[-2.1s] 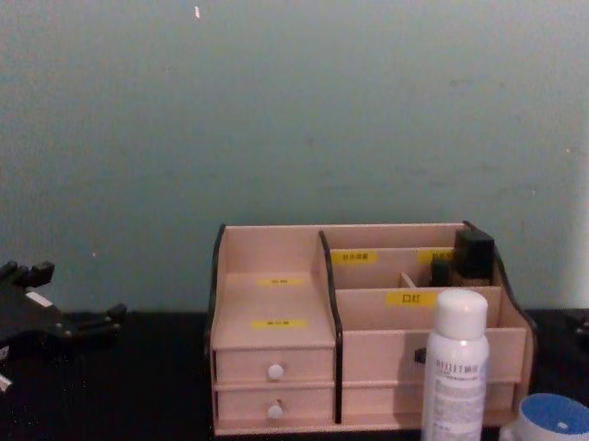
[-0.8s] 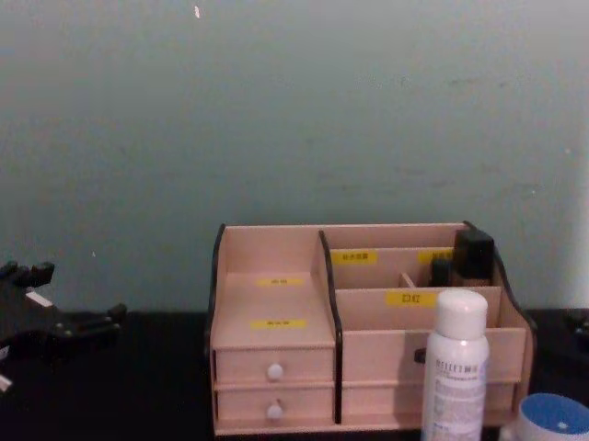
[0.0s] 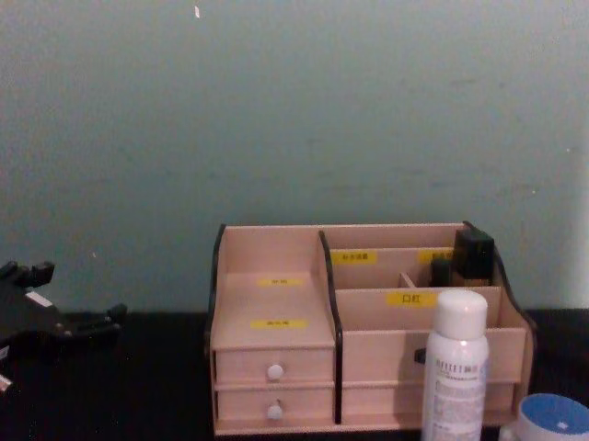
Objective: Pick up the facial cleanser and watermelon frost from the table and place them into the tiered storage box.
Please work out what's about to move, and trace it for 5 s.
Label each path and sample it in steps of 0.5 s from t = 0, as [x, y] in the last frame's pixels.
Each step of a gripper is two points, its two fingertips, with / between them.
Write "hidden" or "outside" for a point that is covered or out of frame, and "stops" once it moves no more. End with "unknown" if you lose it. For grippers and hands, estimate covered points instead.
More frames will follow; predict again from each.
right gripper: outside [571, 314]/[587, 280] [528, 351]/[560, 311] [485, 388]/[532, 342] [454, 403]/[508, 356] [436, 394]/[487, 351] [427, 393]/[478, 355] [422, 397]/[474, 360] [420, 400]/[473, 365] [421, 399]/[472, 366] [426, 395]/[470, 368]

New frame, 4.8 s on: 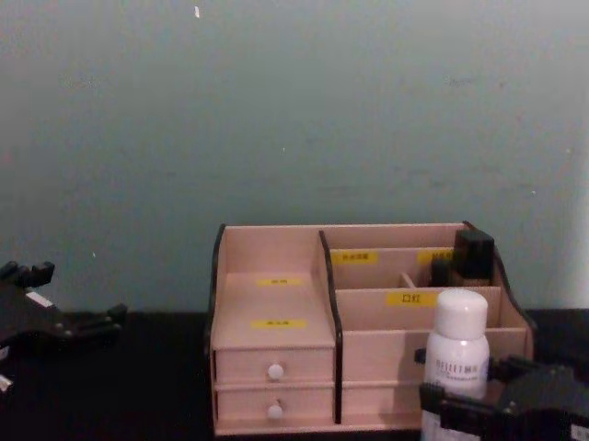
white spray bottle: [456, 390] [456, 390] [456, 390] [451, 379] [442, 317] [436, 230] [429, 200] [410, 197] [401, 206] [391, 216] [383, 228]
right gripper: [423, 397]/[471, 367] [429, 392]/[469, 369] [429, 392]/[469, 369] [425, 384]/[467, 359] [414, 322]/[458, 303] [410, 232]/[453, 223] [403, 200]/[445, 196] [387, 197]/[426, 193] [377, 207]/[416, 203] [368, 218]/[406, 213] [361, 231]/[399, 224]

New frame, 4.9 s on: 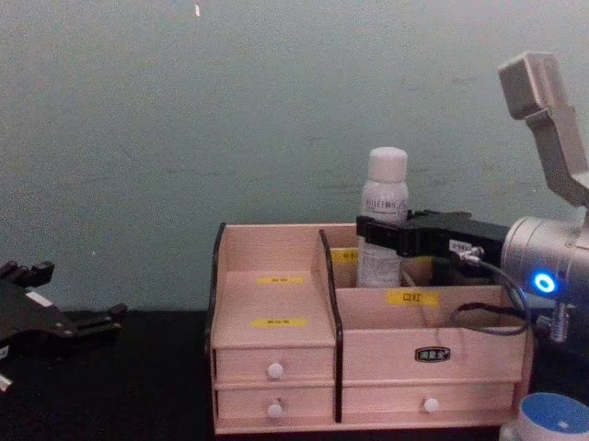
white spray bottle: [383, 224] [384, 244] [385, 249] [384, 259] stops
right gripper: [361, 227]/[399, 220] [361, 248]/[399, 239] [362, 252]/[400, 243] [357, 253]/[405, 241] [354, 254]/[410, 238] [372, 221]/[429, 207] [434, 201]/[492, 188] [485, 239]/[530, 220] [531, 289]/[559, 264] [577, 340]/[587, 308] [570, 401]/[587, 358]

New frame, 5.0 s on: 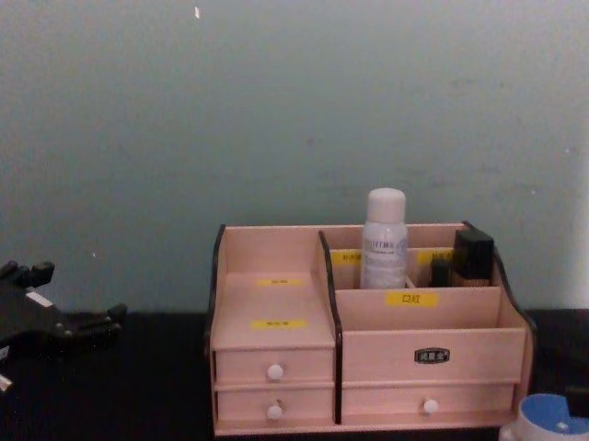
right gripper: [570, 401]/[587, 358] [560, 422]/[587, 377] [550, 435]/[587, 389] [542, 436]/[587, 392] [535, 437]/[587, 395] [532, 439]/[587, 399] [529, 439]/[587, 403] [531, 439]/[587, 406] [533, 439]/[587, 409] [534, 438]/[587, 410] [533, 430]/[586, 401]

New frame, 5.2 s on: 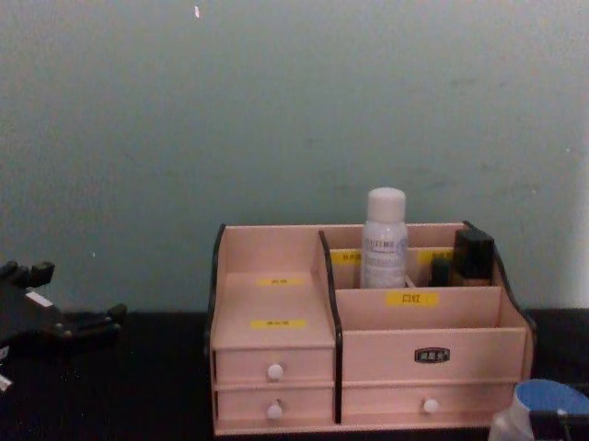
frosted jar with blue lid: [544, 431] [493, 377] [443, 322] [389, 287] [351, 263] [311, 263] [290, 269] [288, 275] [286, 281] [284, 287] [284, 290]
right gripper: [533, 425]/[585, 396] [480, 369]/[530, 341] [428, 312]/[475, 286] [375, 274]/[419, 252] [334, 250]/[375, 229] [295, 249]/[337, 229] [274, 254]/[316, 235] [271, 261]/[313, 242] [268, 267]/[310, 249] [266, 272]/[308, 252] [263, 273]/[310, 251]

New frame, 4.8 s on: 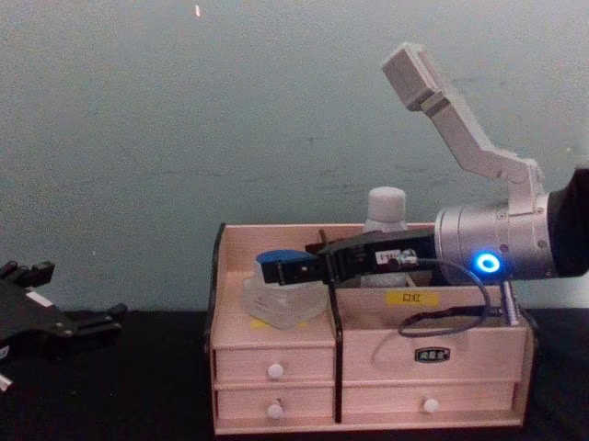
right gripper: [264, 273]/[308, 252] [262, 274]/[312, 250] [318, 242]/[366, 219] [438, 217]/[486, 194] [557, 224]/[575, 199] [584, 287]/[587, 257] [582, 310]/[587, 277] stops

